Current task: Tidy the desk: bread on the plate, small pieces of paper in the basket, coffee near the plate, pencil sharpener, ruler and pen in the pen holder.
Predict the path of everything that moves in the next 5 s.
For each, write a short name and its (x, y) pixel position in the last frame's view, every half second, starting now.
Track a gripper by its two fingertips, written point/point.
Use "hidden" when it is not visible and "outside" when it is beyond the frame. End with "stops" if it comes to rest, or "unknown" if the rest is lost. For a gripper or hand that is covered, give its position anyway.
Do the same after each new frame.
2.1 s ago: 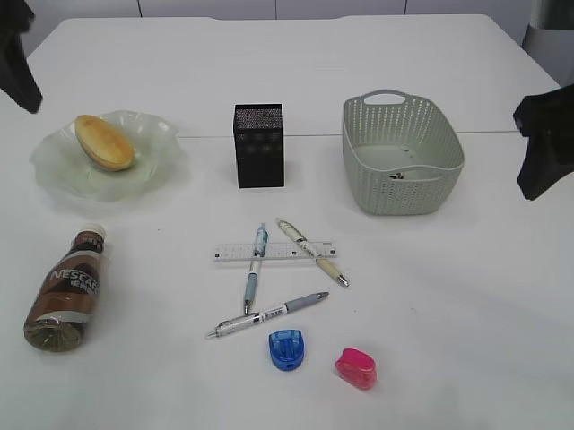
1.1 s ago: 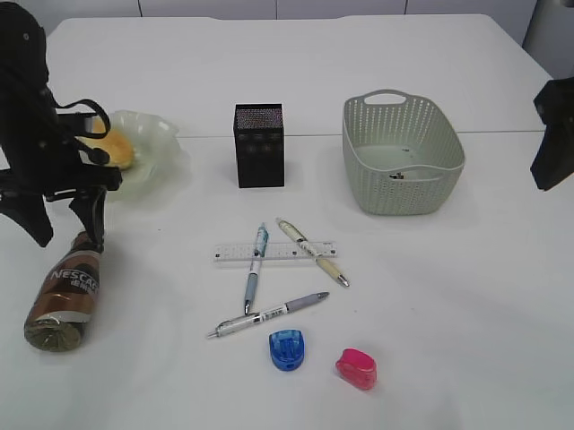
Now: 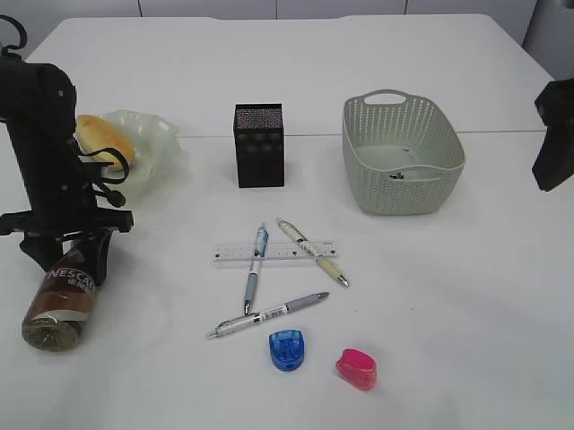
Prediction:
brown Nescafe coffee bottle: (65, 289) (63, 282) (61, 247) (34, 212) (52, 201) (53, 182) (61, 187) (83, 210) stops
robot's left gripper: (66, 283)/(98, 282) (67, 282)/(91, 282) (70, 227)/(94, 230) (30, 192)/(57, 193) (49, 191)/(73, 193) (55, 152)/(79, 154) (57, 189)/(80, 189) (80, 194)/(102, 196) (80, 192)/(108, 194) (74, 185)/(112, 189) (72, 184)/(111, 187)
robot's right gripper: (545, 181)/outside (550, 181)/outside (550, 181)/outside (550, 180)/outside (550, 180)/outside (558, 179)/outside (563, 179)/outside stops

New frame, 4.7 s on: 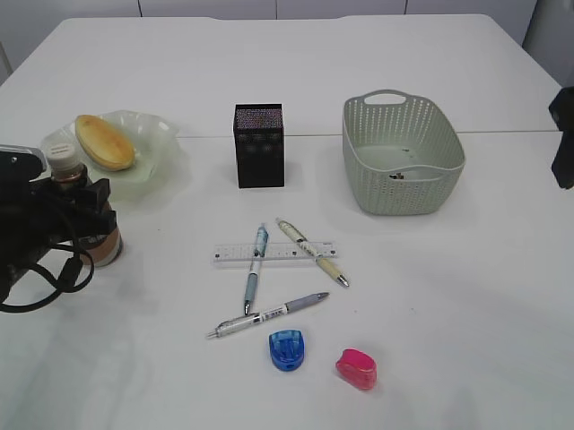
robot's left gripper: (72, 184)/(111, 188) (71, 184)/(111, 187) (63, 165)/(105, 168) (48, 148)/(93, 151) outside/(43, 135) outside outside outside stops
robot's right gripper: (567, 178)/outside (567, 178)/outside (567, 178)/outside (567, 178)/outside (537, 181)/outside (452, 207)/(509, 204) (408, 241)/(466, 235) (369, 321)/(413, 296) (337, 353)/(372, 325) (336, 373)/(363, 340) (343, 392)/(368, 358)

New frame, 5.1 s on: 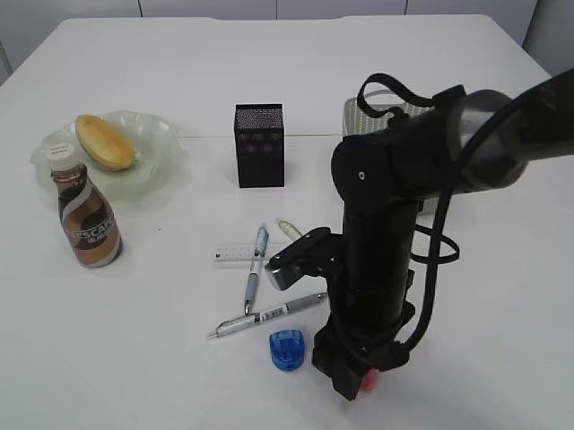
pink pencil sharpener: (356, 368) (358, 371) (358, 371) (357, 361) (356, 350) (316, 242) (272, 166) hidden hidden hidden hidden
robot's right gripper: (344, 397)/(369, 363) (345, 392)/(366, 364) (346, 396)/(366, 368) (351, 392)/(363, 376) (345, 366)/(356, 358) (302, 253)/(314, 248) (262, 163)/(273, 159) (258, 82)/(268, 79) (266, 93)/(275, 90) (252, 87)/(261, 84) (249, 96)/(259, 93)

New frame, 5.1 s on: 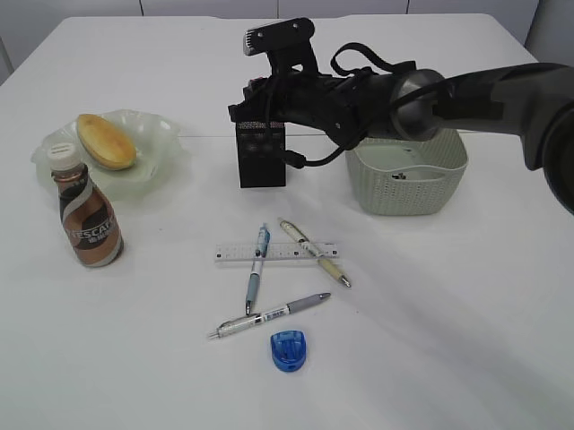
robot's right gripper: (249, 96)/(259, 92) (250, 97)/(266, 92) (256, 94)/(272, 89) (286, 109)/(304, 107) (296, 186)/(317, 182) (250, 204)/(285, 201) (268, 276)/(311, 272) (284, 286)/(329, 285) (267, 323)/(310, 321) (257, 309)/(298, 308) (264, 312)/(309, 309)

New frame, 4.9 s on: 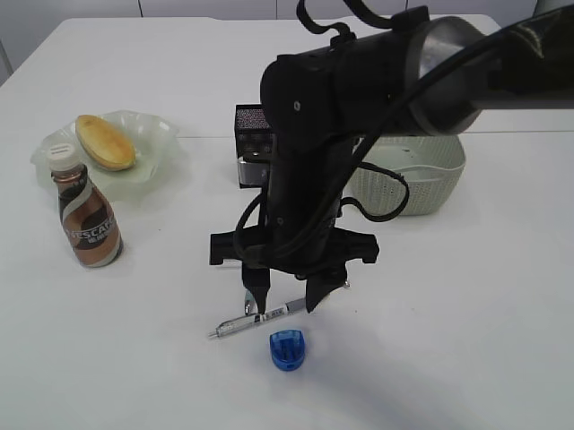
blue pencil sharpener: (287, 349) (287, 349) (287, 349) (287, 349) (287, 349) (287, 349) (288, 349) (288, 349) (289, 349) (299, 351) (300, 336)
robot's right gripper: (259, 307)/(300, 306) (255, 332)/(308, 330) (251, 339)/(302, 337) (254, 355)/(304, 351) (262, 352)/(311, 345) (265, 357)/(314, 349) (268, 355)/(316, 347) (268, 355)/(317, 346) (267, 361)/(315, 353) (278, 361)/(306, 356) (282, 357)/(309, 350)

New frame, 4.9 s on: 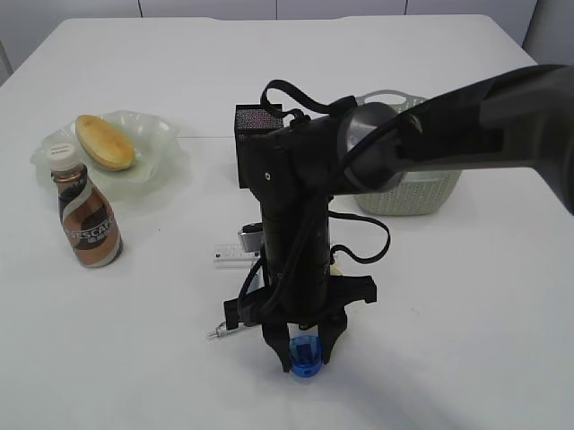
blue pencil sharpener: (305, 356) (286, 272) hidden (242, 170) (261, 96) (263, 74) (261, 78) (265, 84) (263, 89) hidden hidden
robot's right gripper: (286, 367)/(314, 361) (273, 296)/(299, 285) (257, 261)/(282, 249) (223, 210)/(247, 196) (263, 108)/(285, 100) (241, 81)/(261, 75) (251, 86)/(269, 81) (251, 90)/(269, 85) (251, 96)/(269, 91) (248, 97)/(272, 91) (262, 89)/(287, 85)

